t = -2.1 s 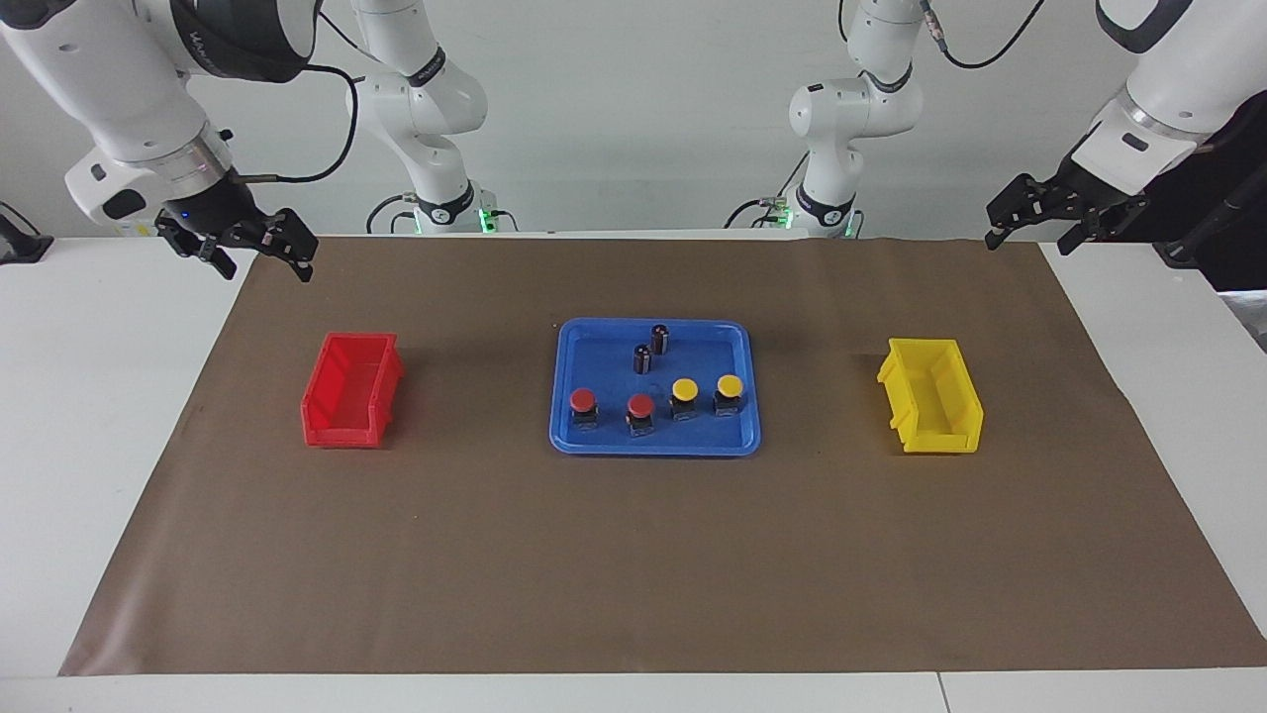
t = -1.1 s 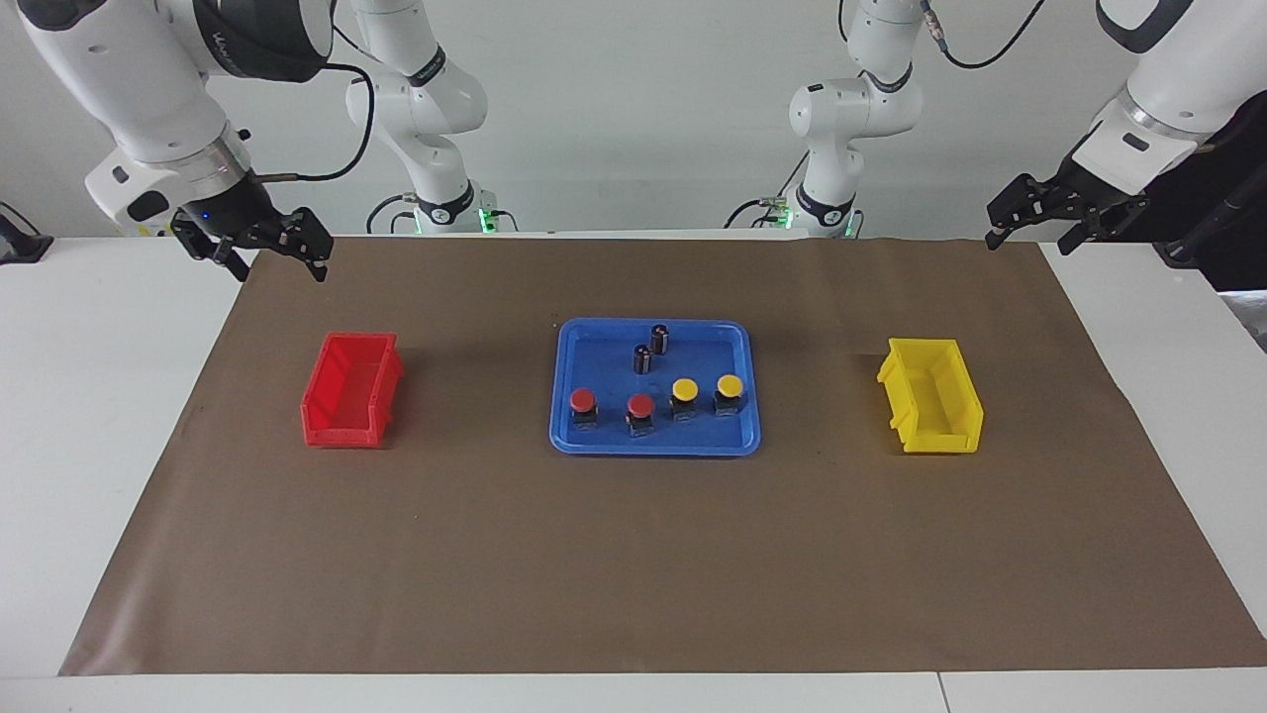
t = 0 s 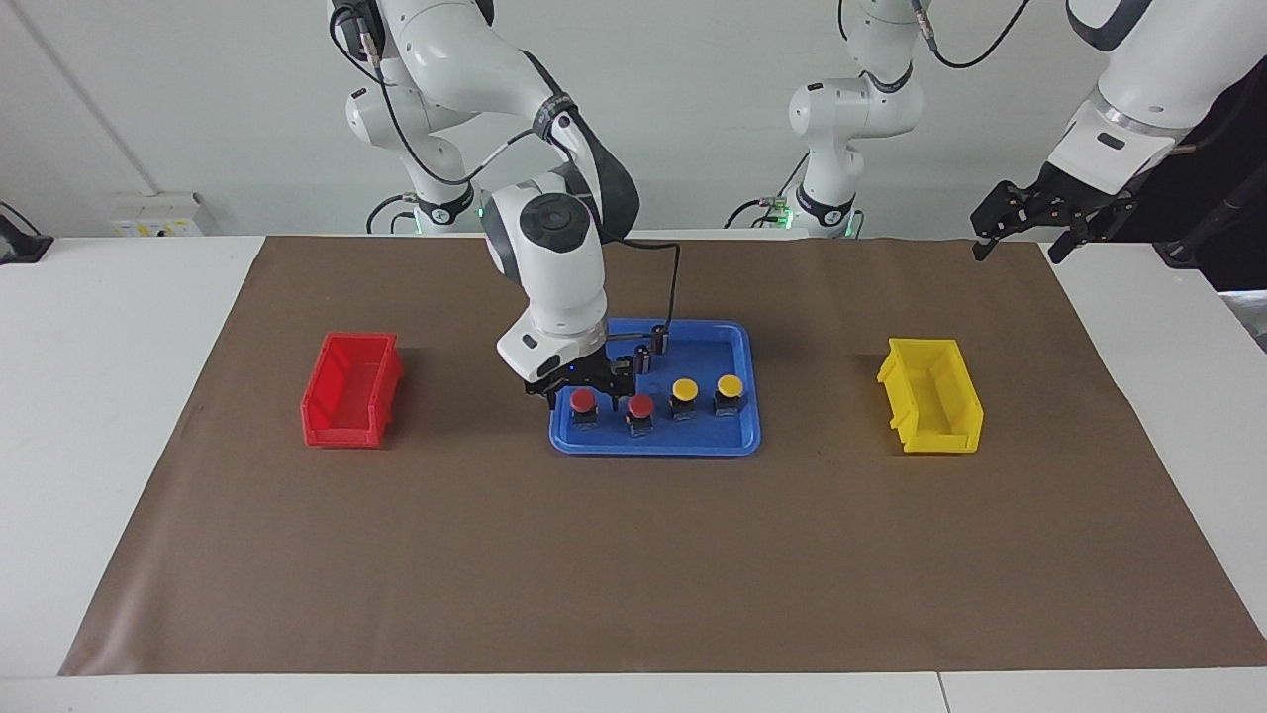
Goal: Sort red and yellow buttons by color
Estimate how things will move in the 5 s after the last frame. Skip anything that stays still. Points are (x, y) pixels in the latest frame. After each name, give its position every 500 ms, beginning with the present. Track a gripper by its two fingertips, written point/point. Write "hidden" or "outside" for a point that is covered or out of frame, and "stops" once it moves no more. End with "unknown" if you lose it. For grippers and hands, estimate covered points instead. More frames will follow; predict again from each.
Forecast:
red button: (582, 406) (582, 406) (582, 406) (582, 406) (497, 392) (337, 345) (344, 356) (357, 364) stops
yellow button: (729, 392) (729, 392) (729, 392) (729, 392) (729, 392) (729, 392) (729, 392) (732, 389) (777, 379) (901, 367) (936, 367)
robot's left gripper: (984, 255)/(1054, 257) (980, 255)/(1050, 257) (974, 259)/(1043, 261) (973, 261)/(1042, 263) (785, 333)/(839, 329) (728, 375)/(770, 371) (716, 386)/(757, 383) (718, 389)/(741, 387) (764, 356)/(789, 354) (956, 347)/(981, 347) (928, 357)/(952, 357)
robot's right gripper: (553, 404)/(612, 406) (565, 403)/(615, 404) (562, 402)/(604, 402) (570, 406)/(595, 406) (464, 383)/(492, 381) (308, 337)/(335, 332) (328, 355)/(354, 350) (342, 362)/(367, 357) (329, 363)/(371, 356) (369, 348)/(435, 340) (581, 373)/(642, 372)

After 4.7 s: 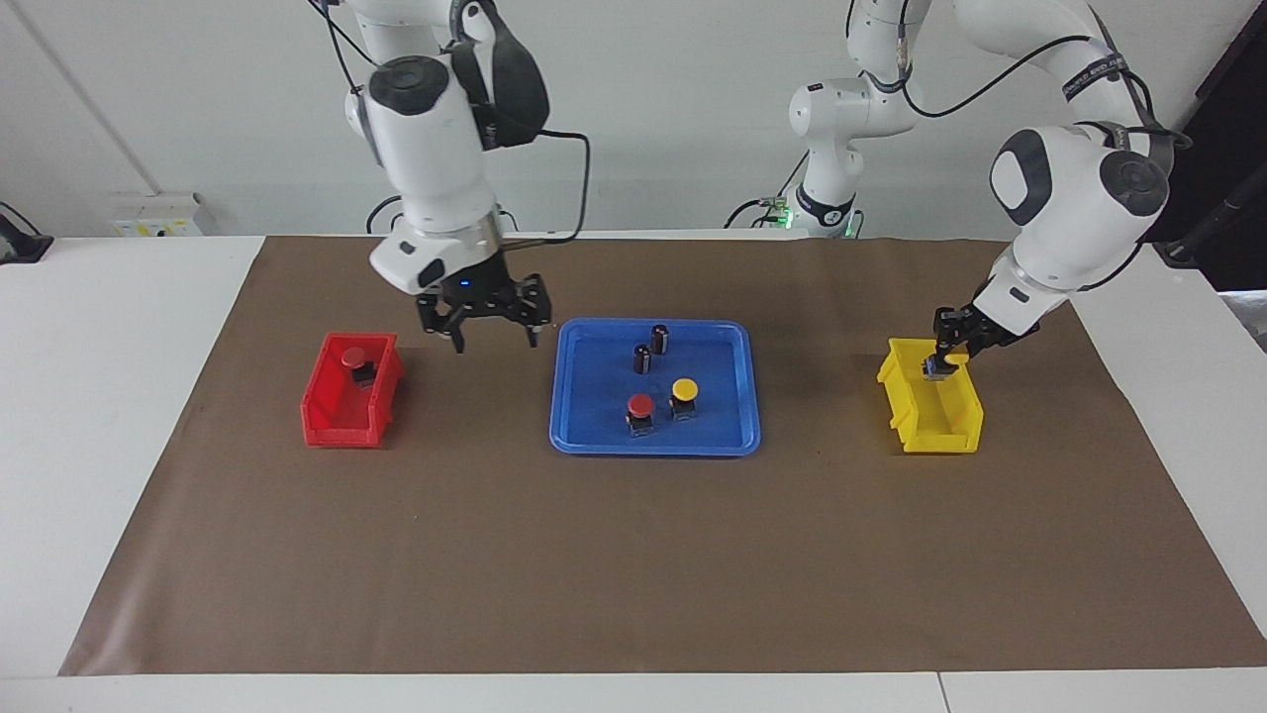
red button: (639, 412) (639, 412) (639, 412) (639, 412) (608, 408) (514, 391) (364, 384) (335, 393) (342, 398) stops
yellow button: (683, 398) (683, 398) (683, 398) (683, 398) (683, 398) (683, 398) (683, 398) (683, 398) (684, 400) (806, 393) (968, 385)
robot's left gripper: (944, 353)/(969, 354) (924, 360)/(948, 361) (917, 368)/(940, 368) (918, 369)/(941, 370) (922, 369)/(961, 369) (911, 338)/(968, 333) (698, 349)/(752, 342) (664, 391)/(713, 382) (668, 392)/(688, 386) (756, 379)/(779, 373) (958, 368)/(982, 367)
robot's right gripper: (466, 349)/(532, 344) (606, 391)/(664, 389) (615, 411)/(663, 410) (617, 416)/(660, 414) (627, 415)/(652, 414) (493, 392)/(523, 390) (297, 371)/(327, 366) (322, 396)/(349, 392) (320, 399)/(346, 396) (330, 401)/(355, 397) (316, 396)/(360, 390)

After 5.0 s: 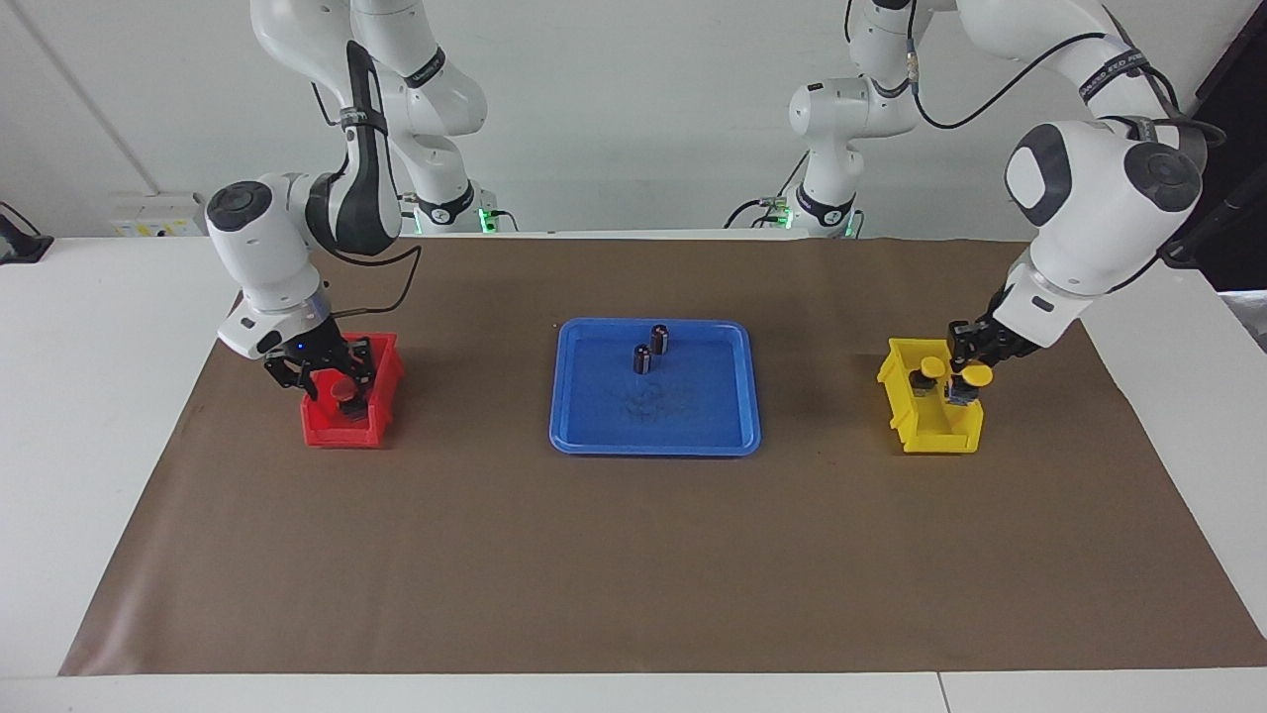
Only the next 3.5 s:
yellow button: (968, 384) (959, 392) (952, 398) (948, 404) (943, 415) (935, 422) stops
robot's left gripper: (954, 368)/(978, 367) (950, 377)/(973, 377) (941, 384)/(964, 383) (938, 391)/(960, 390) (936, 402)/(951, 401) (929, 409)/(954, 407) (945, 381)/(990, 379) (967, 308)/(1028, 308)
robot's right gripper: (318, 397)/(360, 392) (276, 328)/(345, 321) (251, 251)/(323, 250) (242, 251)/(315, 250) stops

